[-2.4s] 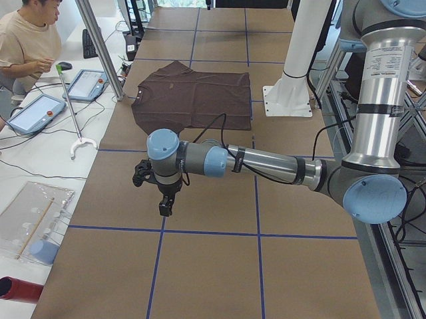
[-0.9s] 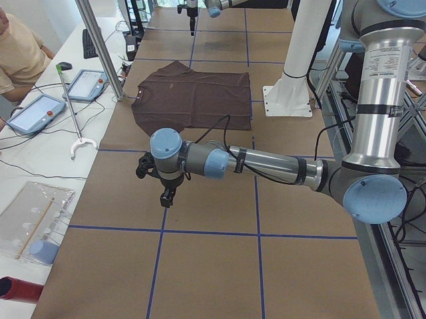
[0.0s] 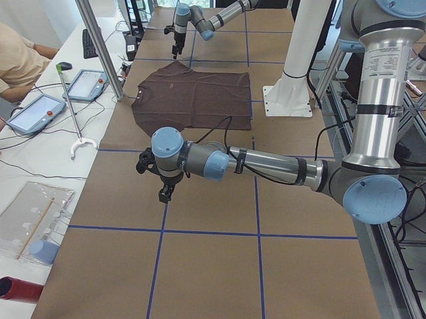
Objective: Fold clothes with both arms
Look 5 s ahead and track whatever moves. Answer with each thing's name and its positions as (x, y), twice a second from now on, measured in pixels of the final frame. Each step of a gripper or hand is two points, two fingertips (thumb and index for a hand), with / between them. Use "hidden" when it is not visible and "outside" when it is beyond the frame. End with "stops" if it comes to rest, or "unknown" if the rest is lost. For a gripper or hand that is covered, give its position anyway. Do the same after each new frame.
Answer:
robot's left gripper: (168, 199)/(179, 178) (169, 200)/(179, 179) (171, 199)/(181, 179) (171, 199)/(181, 178) (171, 197)/(181, 176) (171, 196)/(181, 176) (168, 182)/(179, 163) (176, 144)/(181, 127) (175, 139)/(176, 124) (166, 141)/(164, 128) (158, 145)/(156, 134)
robot's right gripper: (175, 59)/(180, 55) (174, 63)/(178, 59) (175, 63)/(177, 61) (175, 62)/(175, 62) (171, 69)/(171, 69) (167, 75)/(167, 75) (165, 78)/(168, 76) (171, 71)/(177, 67) (183, 48)/(187, 47) (186, 38)/(190, 37) (188, 36)/(192, 35)

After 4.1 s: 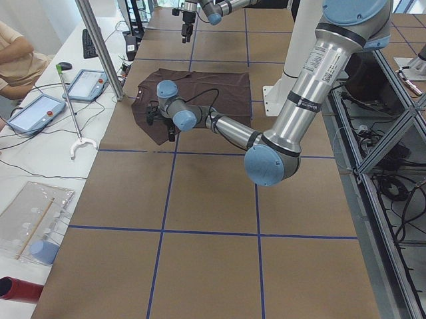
robot's left gripper: (173, 141)/(172, 126) (163, 141)/(162, 128) (157, 146)/(156, 136) (156, 147)/(156, 139) (157, 145)/(156, 137) (158, 146)/(157, 138) (158, 147)/(158, 140) (160, 146)/(160, 141) (162, 138)/(162, 138) (166, 121)/(166, 120) (168, 111)/(168, 111)
robot's right gripper: (184, 44)/(188, 43) (187, 36)/(191, 36) stops

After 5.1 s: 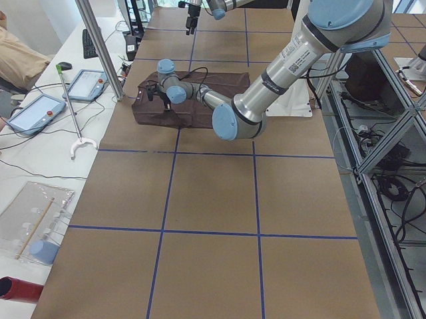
robot's left gripper: (167, 111)/(167, 111) (163, 111)/(163, 110) (172, 106)/(170, 98) (188, 101)/(185, 90) (190, 104)/(188, 93) (191, 107)/(188, 96) (193, 108)/(190, 97) (194, 108)/(191, 97) (195, 107)/(192, 96) (213, 113)/(210, 101) (240, 118)/(234, 108)
robot's right gripper: (188, 36)/(192, 35) (187, 36)/(191, 35) (188, 44)/(194, 44) (207, 64)/(214, 63) (233, 73)/(240, 69) (241, 76)/(248, 71) (245, 76)/(251, 72) (245, 76)/(250, 73) (247, 74)/(247, 74) (247, 71)/(247, 71) (247, 70)/(247, 70)

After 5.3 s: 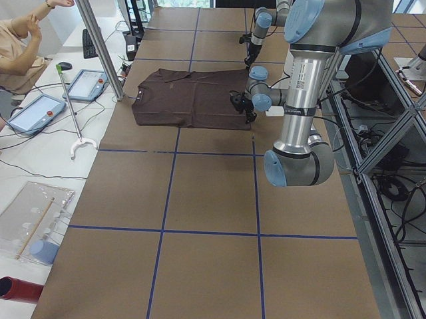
dark brown T-shirt: (192, 99) (192, 99) (192, 99) (192, 99) (192, 99) (192, 99) (192, 99) (194, 98) (198, 97) (203, 94) (195, 94)
human hand on the left: (29, 19)/(34, 15) (22, 21)/(28, 16) (16, 24)/(21, 18) (15, 28)/(19, 22) (15, 32)/(18, 26) (18, 36)/(21, 32) (21, 40)/(24, 37) (21, 41)/(25, 39) (20, 39)/(23, 35) (16, 31)/(20, 26) (17, 30)/(21, 25)
robot's left gripper: (247, 123)/(241, 114) (251, 128)/(245, 119) (252, 129)/(246, 121) (251, 129)/(247, 124) (251, 130)/(247, 124) (251, 132)/(247, 126) (250, 130)/(249, 129) (252, 124)/(251, 124) (255, 112)/(255, 111) (260, 96)/(259, 95) (236, 88)/(236, 87)
robot's right gripper: (247, 70)/(247, 70) (247, 70)/(248, 70) (248, 71)/(248, 71) (248, 71)/(248, 71) (248, 71)/(248, 71) (248, 71)/(248, 71) (248, 71)/(248, 71) (248, 71)/(248, 71) (255, 64)/(256, 64) (253, 54)/(253, 54) (224, 51)/(224, 51)

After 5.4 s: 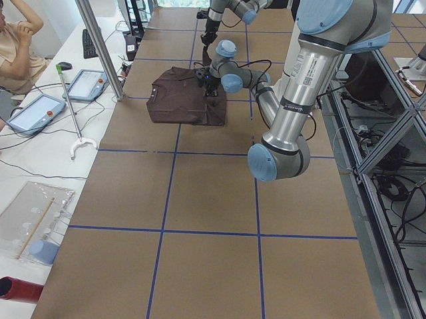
dark brown T-shirt: (188, 95) (186, 95) (183, 95) (180, 96) (180, 96) (180, 96) (180, 96) (180, 96) (180, 96) (180, 96) (187, 93)
human hand on the left: (18, 29)/(22, 25) (16, 29)/(20, 25) (14, 29)/(19, 24) (12, 29)/(17, 24) (12, 29)/(13, 24) (11, 29)/(8, 24) (8, 30)/(7, 25) (2, 29)/(4, 25) outside outside (28, 41)/(36, 43)
robot's left gripper: (207, 96)/(207, 96) (177, 107)/(177, 107) (161, 112)/(161, 111) (155, 114)/(155, 114) (154, 116)/(153, 114) (155, 118)/(154, 110) (157, 121)/(156, 112) (158, 122)/(157, 114) (158, 123)/(157, 114) (158, 122)/(157, 113) (158, 118)/(157, 109)
robot's right gripper: (205, 51)/(205, 51) (184, 56)/(184, 56) (172, 63)/(172, 62) (172, 63)/(172, 63) (171, 64)/(172, 63) (174, 63)/(180, 61) (196, 67)/(204, 65) (201, 71)/(208, 69) (202, 71)/(208, 68) (205, 70)/(206, 70) (210, 66)/(210, 66)

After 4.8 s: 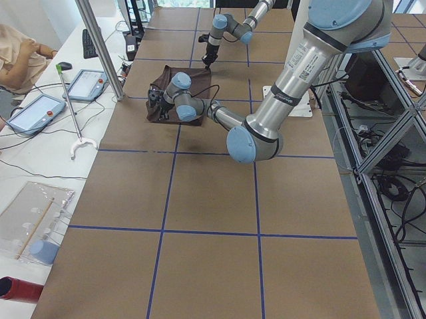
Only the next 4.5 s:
dark brown T-shirt: (180, 96) (201, 87) (217, 81) (220, 82) (223, 83) (226, 84) (226, 84) (224, 84) (214, 89) (203, 96)
robot's left gripper: (158, 120)/(157, 111) (159, 116)/(158, 106) (168, 107)/(167, 97) (191, 97)/(188, 87) (213, 105)/(210, 97) (218, 110)/(216, 103) (216, 110)/(214, 105) (211, 107)/(211, 107) (182, 107)/(182, 107) (161, 104)/(161, 104)
robot's right gripper: (207, 69)/(207, 69) (225, 53)/(225, 53) (259, 56)/(259, 56) (256, 65)/(259, 62) (229, 54)/(236, 52) (224, 52)/(231, 51) (224, 52)/(231, 50) (223, 52)/(231, 50) (223, 53)/(231, 51) (221, 62)/(228, 60)

